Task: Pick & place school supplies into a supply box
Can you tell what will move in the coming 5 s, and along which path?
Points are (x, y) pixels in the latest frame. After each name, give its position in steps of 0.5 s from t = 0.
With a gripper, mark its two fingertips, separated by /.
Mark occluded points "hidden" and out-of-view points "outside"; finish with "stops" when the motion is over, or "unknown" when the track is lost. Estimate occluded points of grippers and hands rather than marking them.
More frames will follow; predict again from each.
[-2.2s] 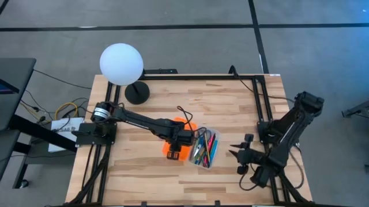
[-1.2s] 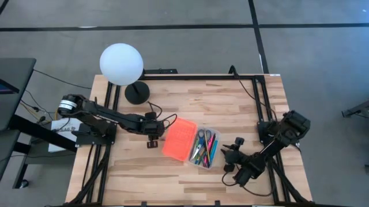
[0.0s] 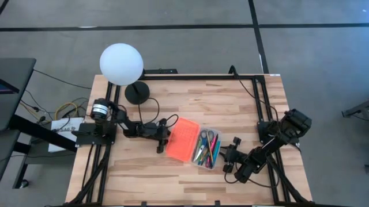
supply box with orange lid: (193, 143) (193, 143) (196, 143) (199, 146) (202, 149) (201, 148) (199, 146) (196, 143) stops
robot's left gripper: (175, 138)/(174, 142) (177, 141)/(176, 146) (180, 140)/(179, 145) (188, 145)/(186, 150) (192, 152)/(190, 157) (191, 149)/(190, 154) (191, 145)/(190, 150) (187, 134)/(187, 139) (187, 136)/(187, 140) (187, 133)/(187, 138) (186, 132)/(187, 137)
robot's right gripper: (219, 151)/(220, 147) (219, 150)/(220, 146) (219, 150)/(220, 146) (218, 149)/(219, 145) (214, 144)/(215, 140) (211, 145)/(212, 141) (209, 145)/(210, 141) (207, 143)/(208, 139) (205, 137)/(206, 133) stops

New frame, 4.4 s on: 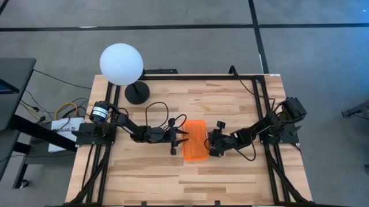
robot's left gripper: (187, 133)/(187, 138) (186, 132)/(187, 137) (186, 132)/(187, 137) (185, 134)/(186, 139) (177, 136)/(178, 141) (175, 146)/(175, 151) (176, 146)/(176, 152) (176, 146)/(176, 152) (176, 146)/(176, 152) (182, 141)/(182, 146) (179, 132)/(179, 137)
robot's right gripper: (205, 138)/(206, 134) (205, 139)/(206, 135) (206, 138)/(207, 134) (207, 137)/(208, 133) (211, 132)/(213, 128) (197, 144)/(197, 139) (194, 143)/(194, 139) (195, 143)/(195, 139) (197, 147)/(196, 143) (198, 149)/(198, 145) (209, 140)/(210, 136)

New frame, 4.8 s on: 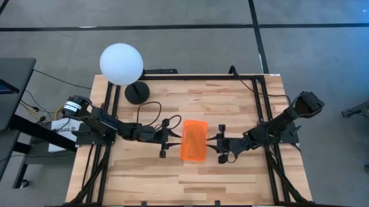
robot's left gripper: (182, 137)/(182, 142) (177, 134)/(177, 138) (177, 138)/(178, 142) (178, 139)/(178, 144) (178, 139)/(178, 144) (178, 139)/(178, 144) (178, 140)/(178, 145) (177, 133)/(178, 138) (179, 131)/(180, 136) (179, 128)/(180, 133) (179, 126)/(180, 131)
robot's right gripper: (205, 144)/(205, 140) (209, 132)/(210, 128) (206, 129)/(207, 125) (206, 125)/(207, 122) (205, 124)/(206, 120) (205, 122)/(206, 119) (203, 122)/(204, 118) (205, 128)/(205, 124) (206, 134)/(207, 130) (207, 136)/(207, 132) (207, 137)/(207, 133)

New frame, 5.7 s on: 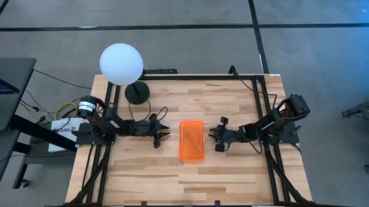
robot's left gripper: (170, 128)/(171, 132) (161, 127)/(161, 132) (158, 119)/(159, 124) (153, 116)/(154, 121) (147, 117)/(148, 122) (144, 117)/(145, 122) (144, 117)/(144, 122) (143, 116)/(143, 121) (143, 121)/(143, 126) stops
robot's right gripper: (209, 134)/(209, 130) (208, 131)/(209, 126) (218, 131)/(218, 127) (223, 131)/(224, 127) (223, 125)/(223, 121) (225, 121)/(226, 116) (231, 118)/(232, 114) stops

